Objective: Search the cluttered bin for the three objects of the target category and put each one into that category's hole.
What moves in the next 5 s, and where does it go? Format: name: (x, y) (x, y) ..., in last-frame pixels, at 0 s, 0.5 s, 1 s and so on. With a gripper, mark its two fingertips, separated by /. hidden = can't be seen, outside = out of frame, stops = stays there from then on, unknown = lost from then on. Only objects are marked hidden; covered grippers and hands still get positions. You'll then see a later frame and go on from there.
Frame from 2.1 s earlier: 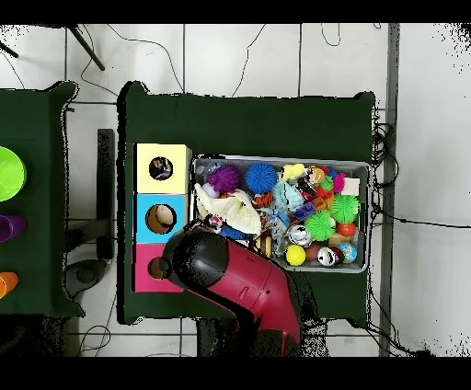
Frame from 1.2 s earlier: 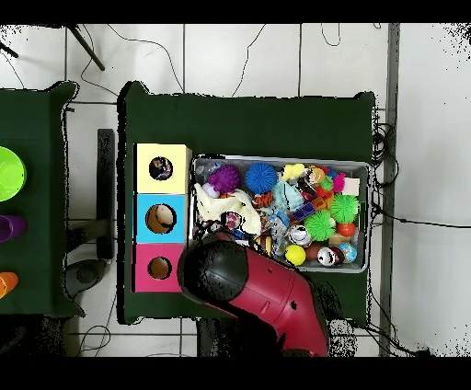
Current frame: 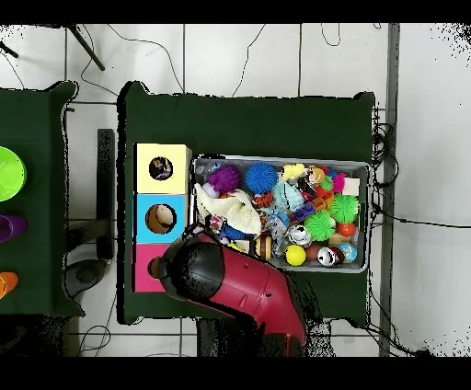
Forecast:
small pink and white toy figure: (216, 223) (205, 227) (196, 219) (187, 200) (179, 187) (176, 178) (178, 170) (179, 165) (180, 164) (178, 163) (175, 161)
gripper: (214, 238)/(214, 238) (204, 242)/(204, 242) (197, 236)/(197, 236) (189, 214)/(189, 214) (180, 201)/(180, 201) (176, 193)/(176, 193) (180, 184)/(180, 184) (181, 181)/(181, 181) (182, 181)/(182, 181) (182, 180)/(182, 180) (177, 179)/(177, 179)

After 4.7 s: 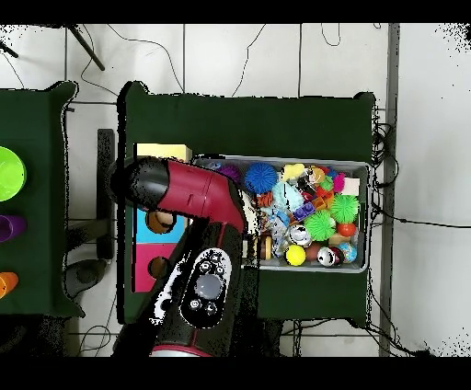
small pink and white toy figure: (177, 163) (174, 161) (170, 159) (168, 158) (166, 157) (163, 157) (163, 158) (161, 160) (161, 162) stops
gripper: (180, 180)/(180, 180) (173, 177)/(173, 177) (170, 174)/(170, 174) (169, 174)/(169, 174) (167, 171)/(167, 171) (162, 171)/(162, 171) (164, 169)/(164, 169) (164, 169)/(164, 169) (162, 171)/(162, 171) (164, 174)/(164, 174) (164, 175)/(164, 175)

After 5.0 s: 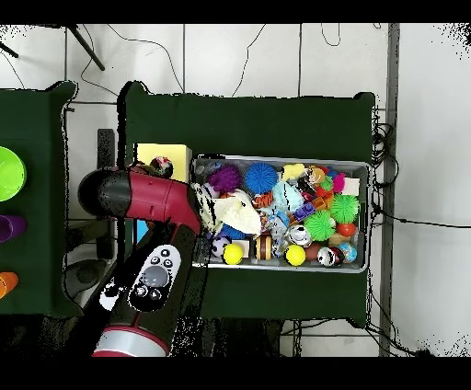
gripper: (164, 175)/(164, 175) (166, 174)/(166, 174) (172, 170)/(172, 170) (175, 167)/(175, 167) (178, 163)/(178, 163) (177, 163)/(177, 163) (174, 161)/(177, 163) (169, 158)/(179, 164) (169, 158)/(179, 164) (173, 161)/(173, 161) (172, 161)/(172, 161)

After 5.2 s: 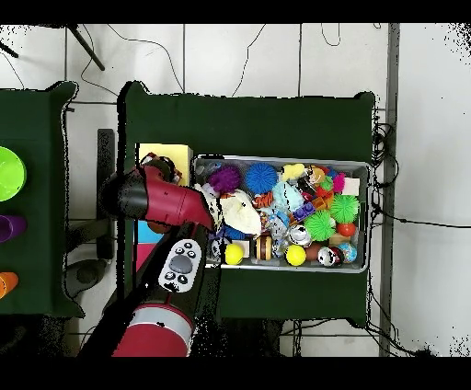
gripper: (172, 161)/(172, 161) (172, 161)/(172, 161) (171, 165)/(171, 165) (170, 168)/(170, 168) (170, 170)/(170, 170) (170, 170)/(170, 170) (169, 171)/(169, 171) (170, 173)/(170, 173) (167, 174)/(167, 174) (165, 172)/(167, 173) (159, 167)/(170, 175)

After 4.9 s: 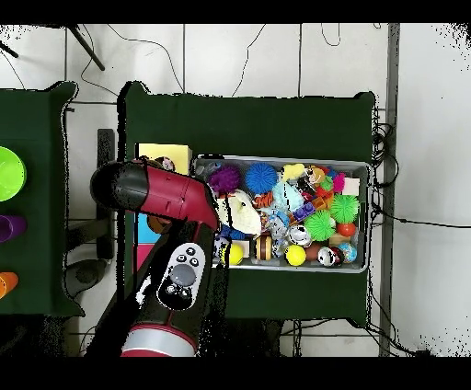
gripper: (159, 167)/(170, 175) (159, 167)/(170, 175) (159, 167)/(170, 175) (163, 171)/(163, 171) (161, 169)/(161, 169) (163, 169)/(165, 170) (156, 165)/(170, 174) (158, 165)/(171, 174) (160, 168)/(173, 177) (161, 174)/(168, 179) (164, 176)/(164, 176)

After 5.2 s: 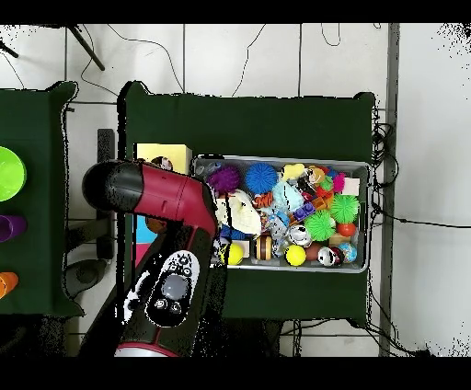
gripper: (164, 176)/(164, 176) (161, 167)/(161, 167) (160, 165)/(160, 165) (163, 166)/(163, 166) (167, 168)/(167, 168) (171, 164)/(171, 164) (167, 165)/(167, 165) (167, 165)/(167, 165) (166, 169)/(166, 169) (162, 174)/(162, 174) (161, 173)/(161, 173)

